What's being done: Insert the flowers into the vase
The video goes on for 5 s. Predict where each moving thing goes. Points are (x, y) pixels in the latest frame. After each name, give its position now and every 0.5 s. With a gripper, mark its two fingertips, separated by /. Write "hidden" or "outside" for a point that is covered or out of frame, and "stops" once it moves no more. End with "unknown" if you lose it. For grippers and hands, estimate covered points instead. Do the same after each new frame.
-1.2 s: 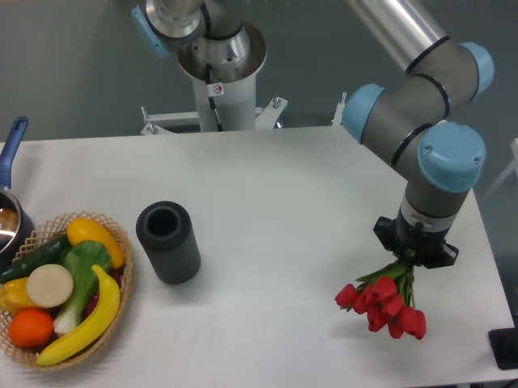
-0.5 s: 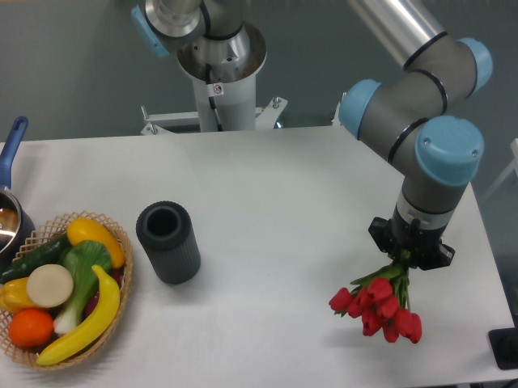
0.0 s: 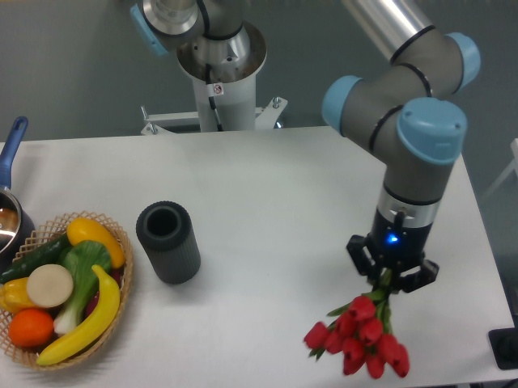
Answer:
red tulip bouquet: (362, 328) (271, 349) (225, 295) (178, 233) (129, 155) (106, 134) (106, 139) (108, 146) (111, 156) (114, 167) (127, 197)
gripper: (383, 297)/(381, 297) (299, 326)/(298, 325) (238, 312)/(236, 311) (203, 239)/(201, 237) (153, 178)/(150, 174) (132, 159)/(129, 155) (133, 164)/(129, 159) (135, 171)/(130, 165) (136, 178)/(131, 171) (140, 189)/(134, 181) (151, 203)/(134, 177)

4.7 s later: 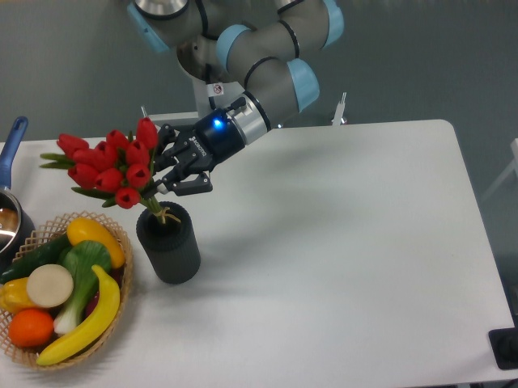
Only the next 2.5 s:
red tulip bouquet: (116, 171) (135, 217) stops
gripper: (144, 196)/(136, 184) (157, 206)/(134, 172) (165, 201)/(137, 162) (184, 173)/(151, 137) (242, 138)/(195, 107) (365, 148)/(309, 135)

